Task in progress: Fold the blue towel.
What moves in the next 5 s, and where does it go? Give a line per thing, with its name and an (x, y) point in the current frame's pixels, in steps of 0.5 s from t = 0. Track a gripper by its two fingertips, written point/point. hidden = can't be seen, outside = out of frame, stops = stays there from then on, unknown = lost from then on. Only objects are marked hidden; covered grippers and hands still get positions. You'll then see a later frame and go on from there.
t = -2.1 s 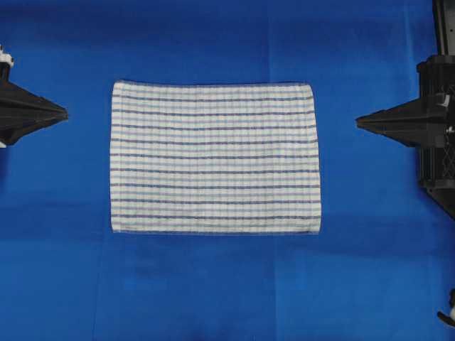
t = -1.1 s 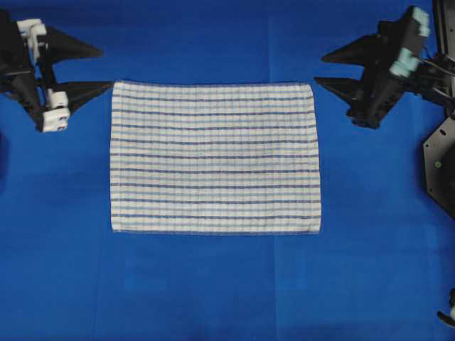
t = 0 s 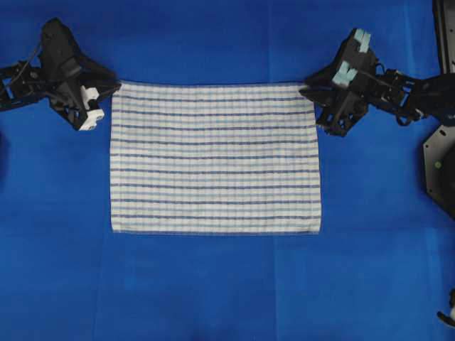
blue-striped white towel: (215, 158) (215, 158) (215, 158) (215, 161) (215, 174) (215, 190) (215, 194) stops
robot's left gripper: (114, 78)/(119, 88) (121, 87)/(122, 90) (118, 78)/(119, 81) (114, 91)/(115, 94) (107, 129)/(107, 132) (102, 179)/(102, 182) (107, 188)/(106, 192) (108, 203)/(107, 206) (113, 180)/(104, 225) (128, 141)/(129, 174) (134, 149)/(136, 179)
robot's right gripper: (302, 94)/(309, 82) (302, 91)/(304, 88) (303, 84)/(305, 80) (306, 95)/(308, 91) (313, 134)/(314, 130) (317, 178)/(317, 174) (318, 188)/(318, 184) (314, 206)/(314, 201) (311, 226)/(312, 186) (300, 173)/(309, 136) (293, 171)/(304, 136)

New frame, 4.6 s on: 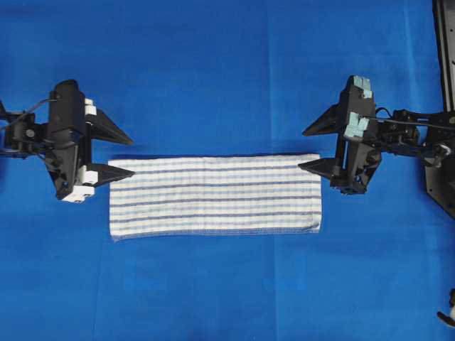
blue-striped white towel: (215, 195) (215, 195) (215, 196) (215, 192) (217, 185) (235, 164) (253, 143) (256, 139) (257, 139) (257, 139) (250, 139)
robot's left gripper: (131, 141)/(132, 175) (134, 153)/(136, 177) (136, 165)/(136, 168) (134, 162)/(134, 165) (132, 163)/(132, 167) (196, 186)/(196, 190) (261, 197)/(262, 201) (301, 202)/(302, 206) (281, 207)/(282, 210) (256, 208)/(257, 211) (240, 212)/(241, 215)
robot's right gripper: (299, 168)/(309, 132) (292, 170)/(302, 138) (296, 164)/(297, 162) (299, 164)/(300, 161) (306, 160)/(306, 157) (278, 107)/(279, 105) (267, 57)/(268, 54) (273, 36)/(274, 34) (261, 32)/(262, 30) (246, 36)/(247, 33) (227, 40)/(228, 38)

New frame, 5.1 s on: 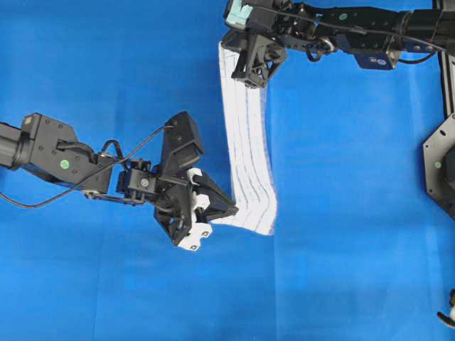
blue-striped white towel: (247, 139) (235, 139) (230, 139) (230, 139) (230, 139) (230, 139) (229, 138) (228, 135) (228, 135) (228, 137) (228, 157)
robot's left gripper: (235, 211)/(236, 215) (216, 210)/(228, 248) (183, 178)/(193, 217) (190, 87)/(200, 128) (193, 51)/(206, 92) (201, 18)/(216, 55) (200, 24)/(215, 57) (209, 44)/(210, 47) (210, 40)/(211, 44) (211, 48)/(212, 51) (214, 82)/(215, 86)
robot's right gripper: (224, 40)/(226, 38) (215, 54)/(234, 15) (227, 48)/(246, 9) (267, 67)/(286, 28) (260, 66)/(278, 28) (251, 57)/(271, 23) (250, 61)/(268, 31) (256, 53)/(259, 47) (257, 47)/(260, 42) (256, 57)/(259, 51) (259, 99)/(261, 91)

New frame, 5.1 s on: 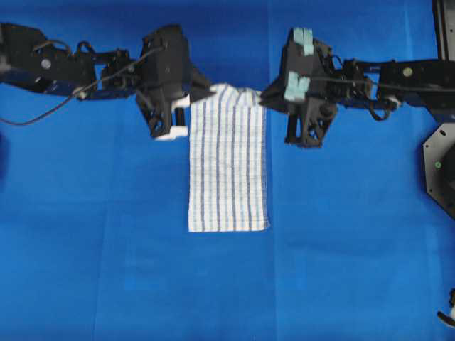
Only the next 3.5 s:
blue-striped white towel: (228, 160) (228, 173) (227, 180) (227, 183) stops
robot's left gripper: (214, 89)/(214, 94) (207, 160)/(207, 165) (204, 199)/(203, 204) (206, 205)/(205, 210) (201, 188)/(193, 232) (172, 166)/(164, 210) (118, 147)/(107, 195) (74, 133)/(64, 181)
robot's right gripper: (260, 105)/(262, 98) (263, 165)/(264, 158) (263, 197)/(263, 189) (264, 206)/(264, 198) (263, 225)/(263, 182) (291, 207)/(288, 158) (352, 186)/(347, 134) (377, 183)/(371, 133)

